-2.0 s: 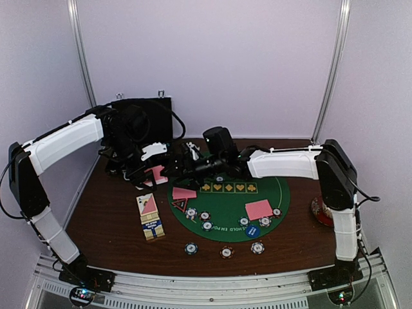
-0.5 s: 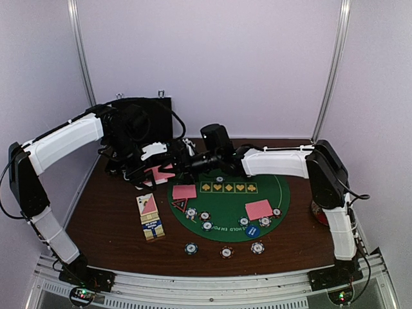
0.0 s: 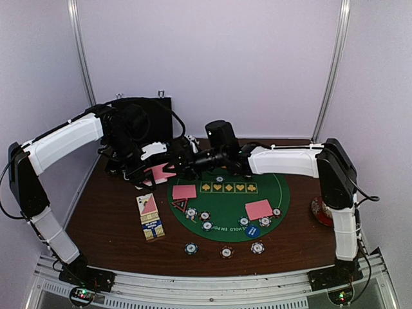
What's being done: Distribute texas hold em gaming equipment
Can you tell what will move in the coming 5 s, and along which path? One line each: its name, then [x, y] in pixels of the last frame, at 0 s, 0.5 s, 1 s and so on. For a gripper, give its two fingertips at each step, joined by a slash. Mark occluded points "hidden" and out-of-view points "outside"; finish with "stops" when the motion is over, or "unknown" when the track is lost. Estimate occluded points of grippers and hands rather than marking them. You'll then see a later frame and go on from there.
red-backed black number card: [162, 172] [169, 171] [206, 164] [212, 184] hidden hidden [213, 192] stops
robot's left gripper: [152, 176]/[154, 189] [150, 179]/[152, 192] [147, 180]/[149, 193] [145, 179]/[147, 192] [145, 180]/[147, 193] [146, 179]/[148, 192] [147, 177]/[149, 191] [148, 176]/[150, 190] stops
robot's right gripper: [164, 170]/[167, 173] [178, 169]/[178, 169] [209, 162]/[209, 162] [214, 179]/[214, 179] [211, 202]/[214, 187] [213, 190]/[229, 169] [190, 159]/[208, 165] [168, 168]/[178, 183] [156, 167]/[164, 182] [150, 171]/[157, 184] [156, 171]/[162, 181]

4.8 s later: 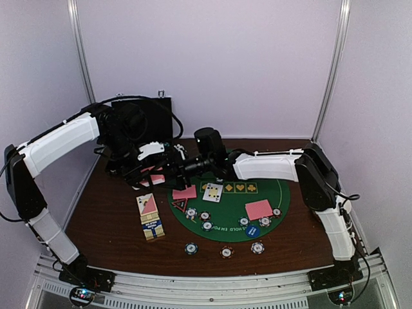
red-backed face card: [152, 174] [157, 173] [157, 173] [157, 170] [175, 162] hidden hidden hidden [223, 192] stops
robot's right gripper: [152, 173]/[159, 184] [162, 169]/[166, 178] [164, 164]/[166, 170] [162, 167]/[163, 170] [182, 163]/[182, 163] [219, 160]/[219, 160] [224, 182]/[224, 182] [221, 202]/[226, 179] [208, 168]/[231, 155] [176, 168]/[193, 179] [163, 172]/[176, 187]

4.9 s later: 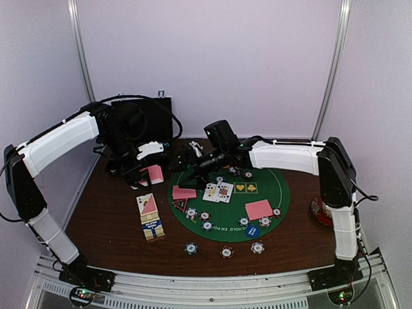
red-backed playing card: [151, 174] [151, 174] [152, 174] [157, 172] [164, 203] [159, 207] stops
robot's right gripper: [165, 172]/[179, 187] [154, 168]/[165, 184] [147, 170]/[155, 186] [161, 167]/[168, 178] [165, 164]/[169, 174] [168, 172]/[174, 182] [170, 168]/[177, 182] [160, 167]/[167, 182] [147, 171]/[154, 184] [156, 172]/[161, 183] [161, 166]/[164, 172]

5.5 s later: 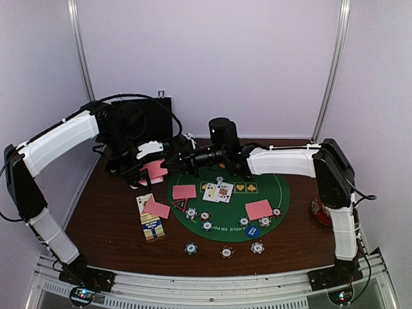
red-backed face card: [154, 169] [195, 154] [221, 170] hidden [234, 191] stops
red-backed playing card: hidden [149, 176] [149, 176] [149, 176] [149, 176] [149, 175] [149, 175] [150, 173] [150, 172] [154, 171] [158, 170]
robot's right gripper: [162, 166]/[162, 166] [201, 150]/[201, 150] [233, 164]/[233, 164] [231, 185]/[231, 184] [225, 189]/[234, 165] [202, 152]/[226, 150] [168, 169]/[184, 182] [156, 171]/[170, 186] [147, 168]/[158, 185] [156, 167]/[165, 180] [162, 165]/[166, 173]

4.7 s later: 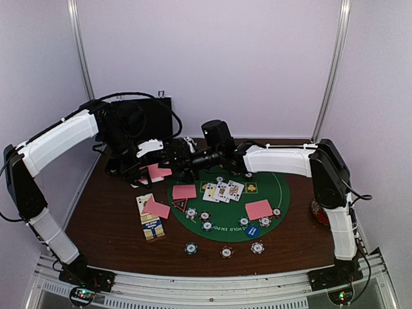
red-backed playing card: [158, 171] [159, 170] [160, 169] [200, 153] [241, 167] [248, 185] stops
robot's right gripper: [160, 166]/[167, 177] [163, 166]/[165, 170] [165, 164]/[165, 164] [204, 149]/[204, 149] [249, 160]/[249, 160] [254, 182]/[254, 182] [254, 180]/[260, 184] [250, 172]/[267, 178] [216, 152]/[235, 160] [172, 160]/[187, 175] [159, 164]/[172, 181]

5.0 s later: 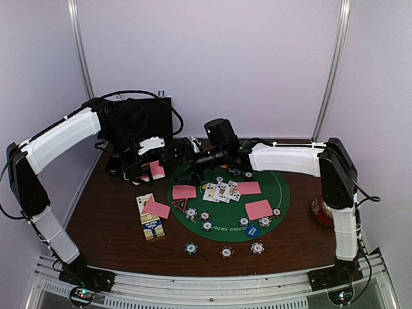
deck of red-backed cards: [149, 171] [150, 171] [151, 171] [151, 171] [151, 171] [150, 172] [149, 172] [148, 174] [143, 182] [138, 197] [144, 204]
red-backed playing card: [152, 169] [153, 169] [153, 169] [160, 167] [160, 167] [166, 164] [212, 160] [247, 178] [250, 191] stops
robot's left gripper: [150, 172]/[152, 185] [151, 171]/[153, 184] [151, 170]/[154, 183] [152, 171]/[154, 184] [151, 171]/[154, 184] [150, 171]/[153, 184] [149, 172]/[152, 185] [148, 173]/[151, 186] [143, 179]/[145, 192] [136, 197]/[138, 210] [144, 202]/[146, 215]
robot's right gripper: [159, 164]/[173, 181] [150, 167]/[162, 185] [149, 166]/[157, 181] [160, 165]/[166, 174] [163, 161]/[166, 167] [171, 162]/[171, 162] [219, 153]/[219, 153] [251, 180]/[251, 180] [253, 187]/[259, 190] [255, 175]/[270, 180] [258, 167]/[276, 173]

